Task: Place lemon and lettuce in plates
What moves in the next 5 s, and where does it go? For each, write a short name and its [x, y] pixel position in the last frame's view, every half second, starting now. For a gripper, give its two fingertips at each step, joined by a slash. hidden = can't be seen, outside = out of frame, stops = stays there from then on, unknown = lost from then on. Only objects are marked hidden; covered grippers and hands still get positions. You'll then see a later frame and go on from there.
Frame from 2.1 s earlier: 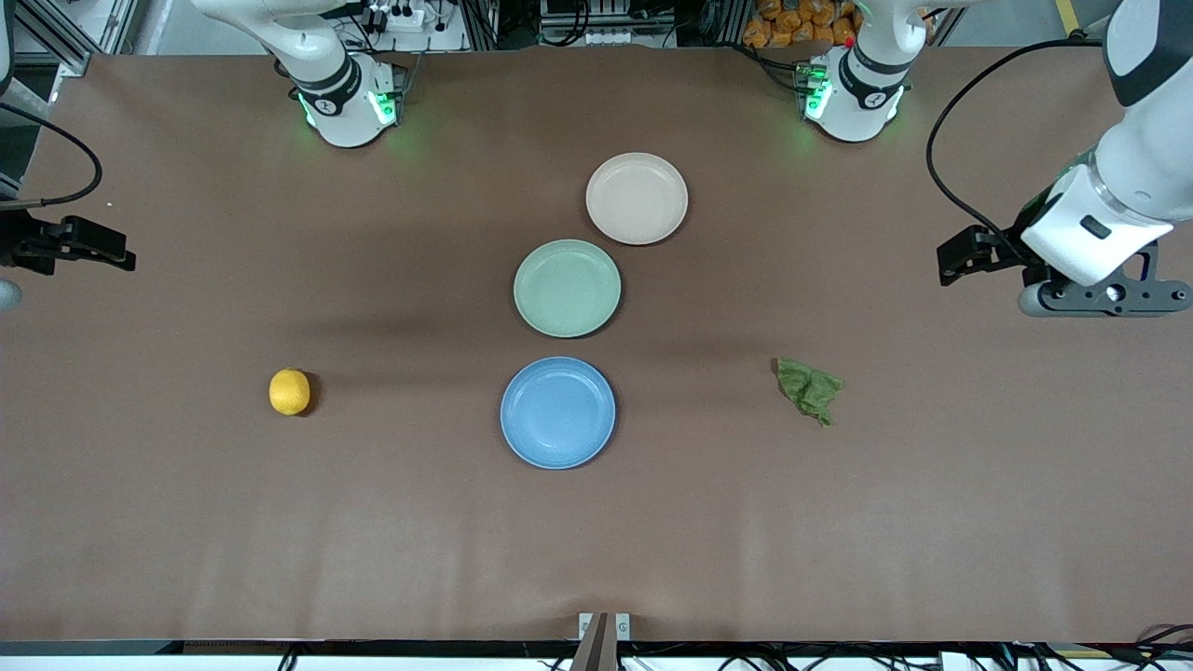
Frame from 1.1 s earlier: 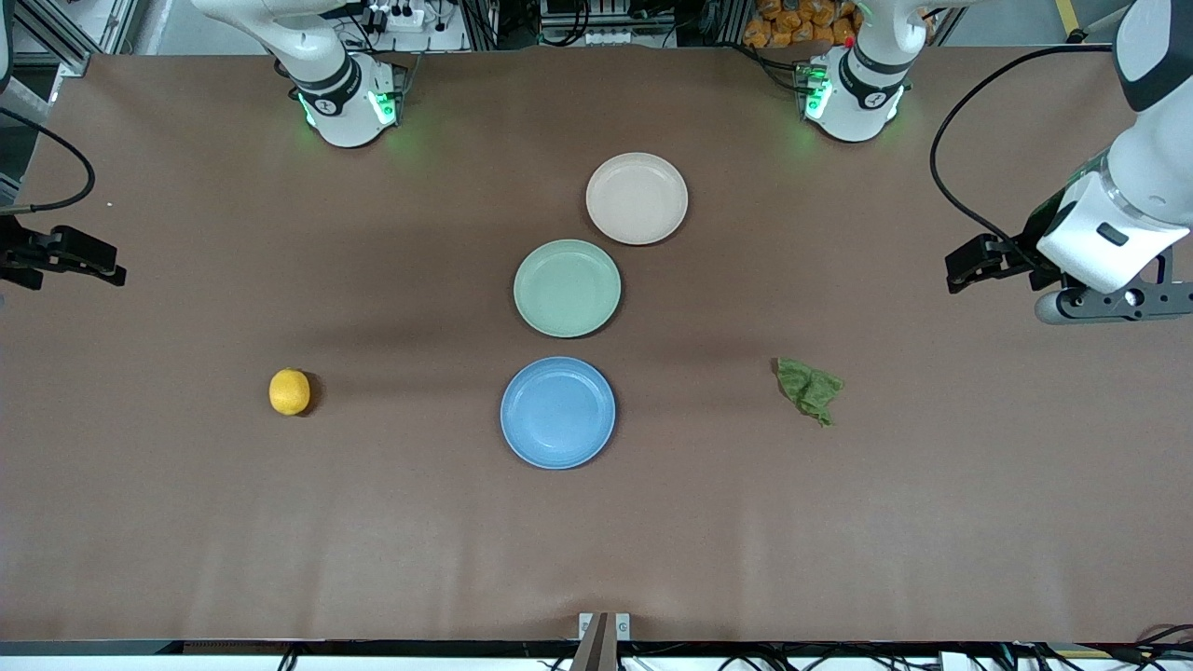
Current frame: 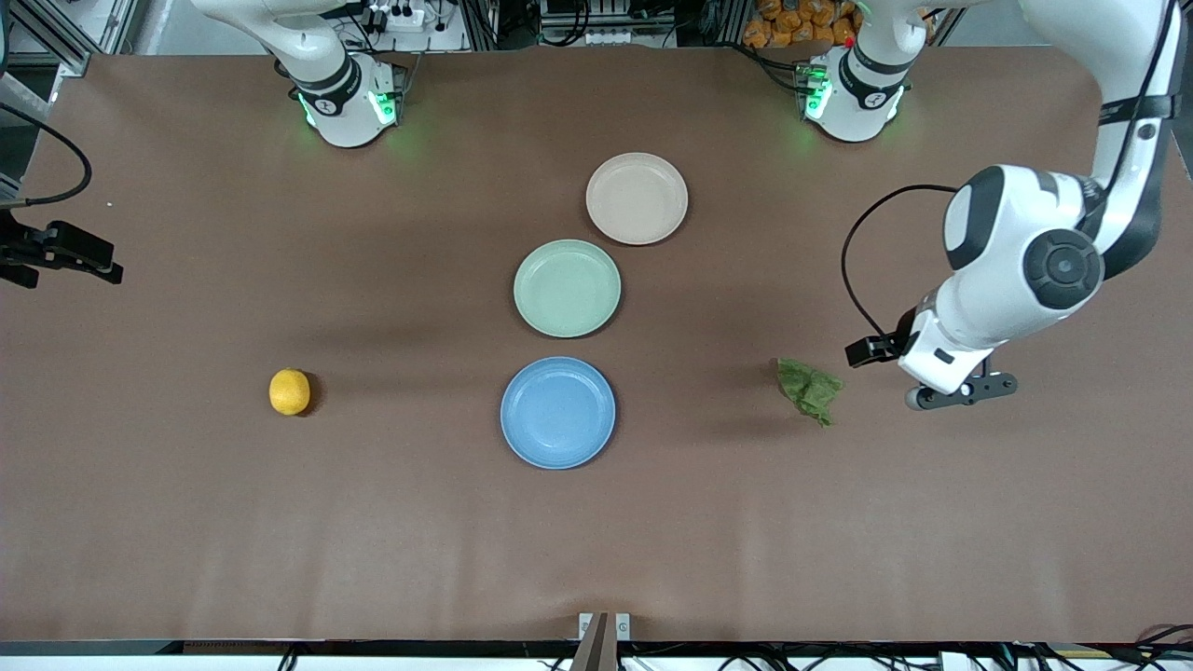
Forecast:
robot's left gripper: [855, 362]/[911, 352] [830, 376]/[879, 361] [802, 396]/[849, 383] [795, 398]/[842, 385] [782, 397]/[827, 384] [792, 397]/[814, 391] [806, 398]/[808, 397] [803, 394]/[805, 393] [759, 348]/[760, 348] [697, 294]/[698, 293] [654, 232]/[656, 232]
robot's right gripper: [40, 280]/[118, 276] [27, 272]/[107, 268] [31, 271]/[110, 268] [69, 291]/[141, 293] [135, 319]/[200, 324] [186, 339]/[246, 343] [211, 349]/[268, 352] [230, 361]/[284, 365] [251, 383]/[302, 387] [261, 389]/[310, 391] [268, 394]/[316, 396]

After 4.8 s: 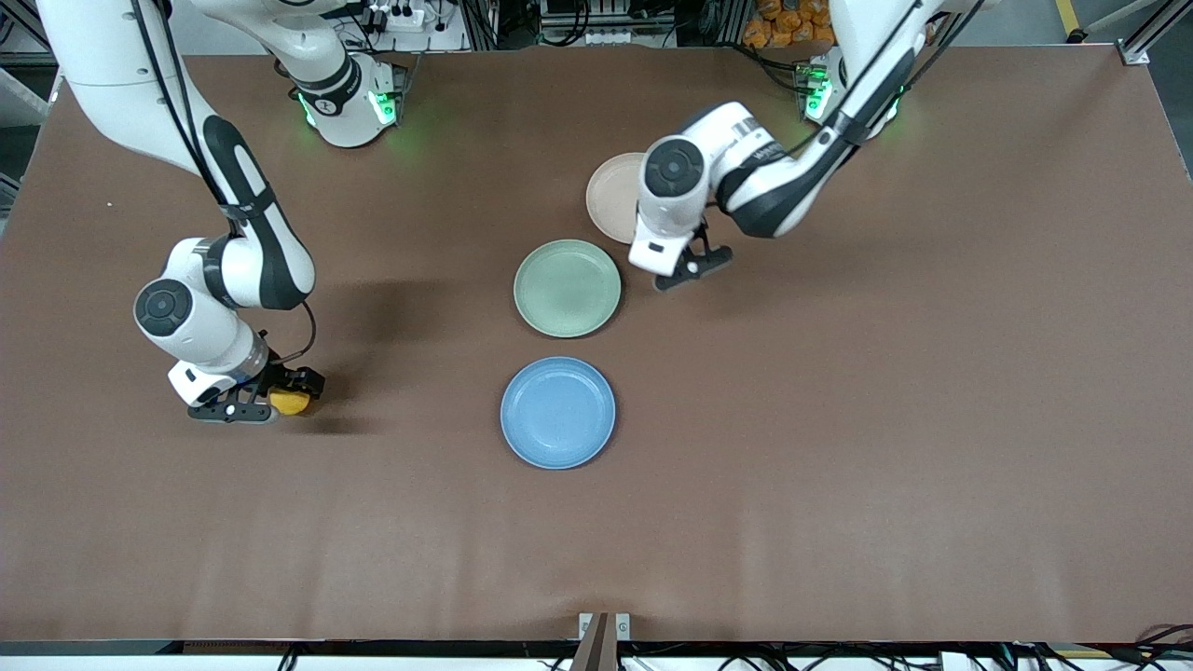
yellow lemon: [289, 391] [289, 392] [299, 395] [329, 400] [409, 406] [517, 408] [561, 408] [554, 414] stops
robot's left gripper: [667, 251]/[669, 251] [639, 208]/[641, 208] [630, 203]/[644, 197] [615, 225]/[656, 203] [674, 327]/[716, 295] [750, 383]/[793, 348] [818, 394]/[867, 363] [867, 368]/[923, 349] [918, 335]/[984, 330] [955, 284]/[1029, 284] [946, 253]/[1025, 256]
robot's right gripper: [265, 393]/[314, 394] [274, 395]/[317, 396] [280, 399]/[313, 399] [291, 399]/[326, 398] [393, 406]/[429, 406] [514, 414]/[549, 414] [549, 411]/[582, 411] [527, 414]/[576, 418] [479, 399]/[531, 408] [379, 380]/[437, 388] [252, 384]/[313, 386]

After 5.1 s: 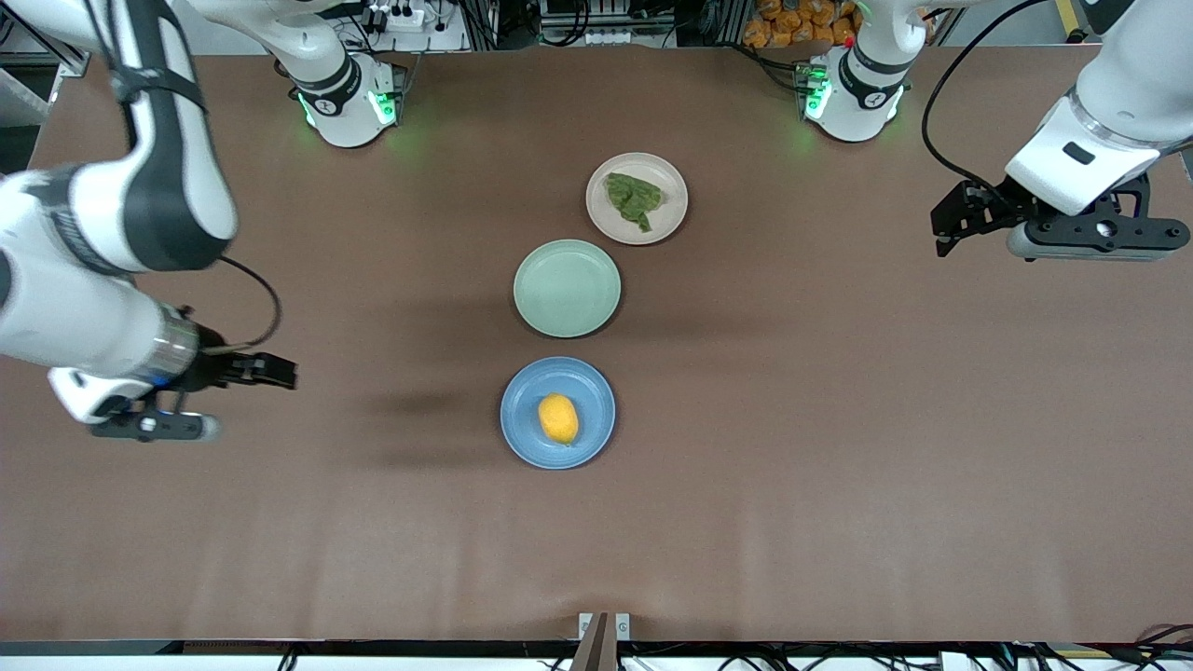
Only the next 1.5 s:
robot's right gripper: [225, 380]/[288, 381] [143, 329]/[210, 329] [54, 232]/[132, 235] [29, 242]/[110, 247]

